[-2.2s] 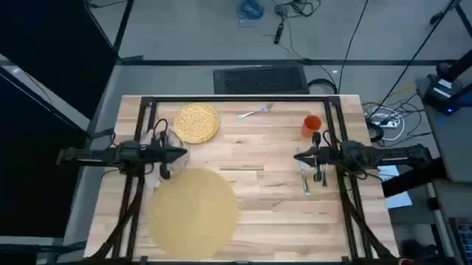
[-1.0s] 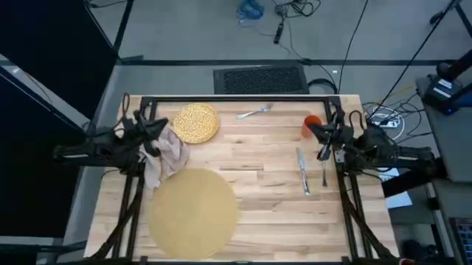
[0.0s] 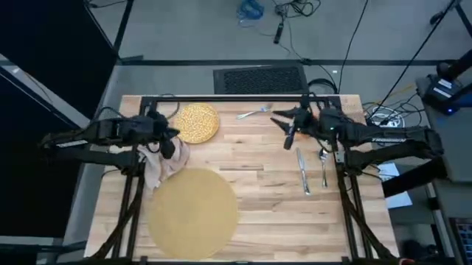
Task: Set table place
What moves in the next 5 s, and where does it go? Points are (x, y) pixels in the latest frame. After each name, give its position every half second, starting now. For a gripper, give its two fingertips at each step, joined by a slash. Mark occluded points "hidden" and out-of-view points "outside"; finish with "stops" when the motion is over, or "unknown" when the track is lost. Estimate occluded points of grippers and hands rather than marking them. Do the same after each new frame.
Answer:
round tan placemat: (193, 213) (193, 213) (193, 213) (194, 214) (199, 217) (205, 219) (211, 221) (224, 219) (233, 209) (239, 202) (240, 202)
left gripper: (177, 129)/(180, 132) (161, 151)/(158, 161) (163, 172)/(153, 182) (164, 194)/(154, 202) (166, 201)/(159, 207) (169, 208)/(164, 212) (173, 212)/(171, 215) (187, 203)/(186, 205) (196, 192)/(195, 194) (203, 185)/(201, 189) (202, 182)/(198, 191)
right gripper: (272, 111)/(270, 118) (260, 142)/(258, 150) (256, 161)/(255, 169) (257, 166)/(257, 175) (257, 167)/(257, 176) (257, 169)/(257, 178) stops

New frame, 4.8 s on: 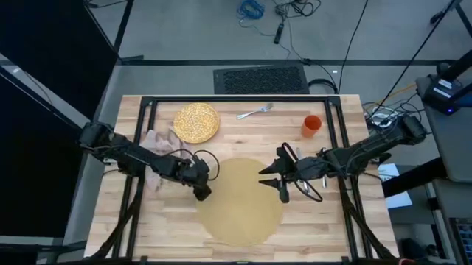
yellow patterned plate: (196, 123) (196, 123) (196, 123) (196, 123) (196, 123) (196, 123) (196, 123) (201, 125) (205, 126) (211, 129) (213, 133)
left gripper: (204, 184)/(201, 191) (199, 179)/(194, 190) (187, 131)/(187, 143) (175, 112)/(179, 123) (174, 110)/(178, 119) (175, 113)/(178, 119) (176, 116)/(178, 119) (182, 118)/(183, 120) (186, 118)/(187, 121) (191, 118)/(192, 120) (193, 118)/(195, 121)
right gripper: (258, 173)/(258, 182) (257, 170)/(257, 179) (257, 161)/(257, 169) (244, 144)/(244, 151) (239, 141)/(238, 147) (236, 141)/(235, 148) (232, 141)/(231, 148) (232, 139)/(231, 146) stops

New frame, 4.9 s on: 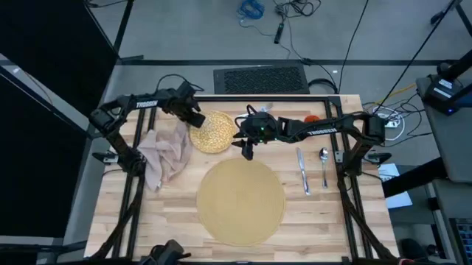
round tan placemat: (240, 202) (240, 202) (240, 202) (240, 202) (241, 202) (241, 203) (241, 205) (243, 211) stops
yellow patterned plate: (212, 132) (217, 138) (220, 142) (221, 142) (222, 142) (222, 145) (223, 147) (229, 157) (230, 169) (234, 187) (235, 190)
left gripper: (192, 118)/(194, 120) (196, 121)/(198, 123) (199, 122)/(200, 124) (200, 121)/(201, 123) (201, 122)/(203, 124) (203, 124)/(204, 126) (204, 126)/(205, 128) (210, 137)/(210, 139) (211, 150)/(211, 152) (213, 172)/(212, 175) (213, 178)/(209, 184)
right gripper: (232, 137)/(231, 144) (237, 135)/(239, 143) (241, 134)/(245, 142) (242, 134)/(245, 140) (242, 134)/(244, 139) (242, 135)/(245, 139) (243, 136)/(245, 140) (243, 133)/(247, 140) (253, 119)/(255, 126) (255, 116)/(257, 124) (254, 120)/(256, 128)

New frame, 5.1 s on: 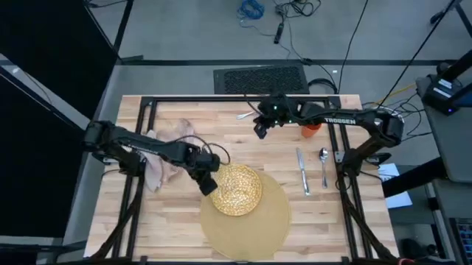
yellow patterned plate: (235, 190) (235, 190) (235, 190) (235, 190) (235, 190) (236, 190) (235, 191) (234, 194) (235, 199) (242, 214) (244, 225)
left gripper: (212, 178)/(208, 185) (201, 168)/(198, 174) (209, 183)/(208, 186) (209, 181)/(208, 184) (212, 181)/(210, 184) (217, 183)/(216, 186) (217, 185)/(216, 188) (217, 188)/(215, 191) (218, 195)/(217, 198) (224, 209)/(223, 212) (226, 219)/(224, 221)
right gripper: (254, 121)/(256, 129) (258, 167)/(260, 176) (260, 183)/(263, 191) (257, 185)/(261, 192) (257, 192)/(260, 198) (256, 195)/(257, 198) (254, 194)/(255, 196) (254, 195)/(255, 197) (255, 200)/(257, 202) (262, 211)/(263, 213) (265, 221)/(266, 223)

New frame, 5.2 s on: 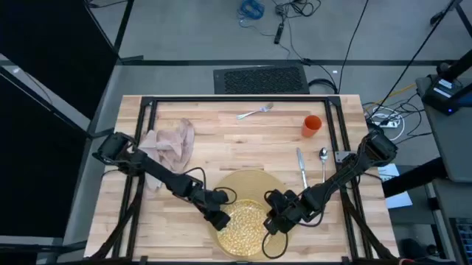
round tan placemat: (250, 214) (250, 211) (250, 210) (249, 209) (249, 208) (249, 208) (249, 208) (249, 208) (249, 208) (248, 207) (245, 206)
yellow patterned plate: (244, 228) (245, 225) (246, 222) (245, 221) (244, 220) (243, 219) stops
left gripper: (225, 222)/(223, 224) (229, 216)/(227, 218) (234, 210)/(231, 212) (238, 203)/(234, 206) (234, 194)/(230, 197) (227, 185)/(222, 189) (222, 185)/(217, 189) (223, 188)/(219, 191) (223, 188)/(220, 190) (222, 188)/(219, 190) (216, 189)/(214, 191)
right gripper: (265, 224)/(267, 226) (266, 222)/(267, 225) (265, 220)/(267, 223) (263, 218)/(265, 220) (263, 216)/(265, 219) (263, 208)/(266, 214) (263, 196)/(267, 205) (262, 192)/(266, 202) stops

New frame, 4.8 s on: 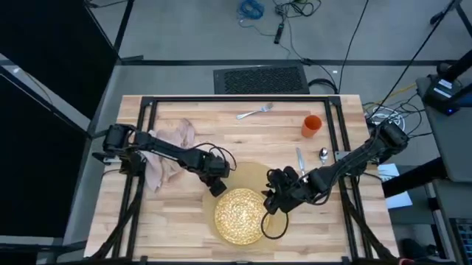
round tan placemat: (247, 206) (243, 205) (239, 204) (237, 203) (237, 203) (237, 204) (235, 208) stops
left gripper: (219, 188)/(217, 190) (211, 191)/(209, 194) (204, 194)/(200, 197) (198, 189)/(196, 192) (196, 182)/(195, 184) (199, 183)/(198, 185) (199, 183)/(198, 185) (199, 183)/(198, 185) (199, 183)/(198, 185) (200, 186)/(199, 188) (199, 189)/(198, 191)
right gripper: (262, 191)/(265, 201) (261, 193)/(265, 203) (260, 195)/(264, 205) (258, 201)/(262, 209) (256, 208)/(260, 214) (255, 213)/(257, 216) (255, 214)/(256, 216) (257, 214)/(258, 216) (259, 215)/(260, 217) (257, 208)/(260, 213) (255, 198)/(260, 207)

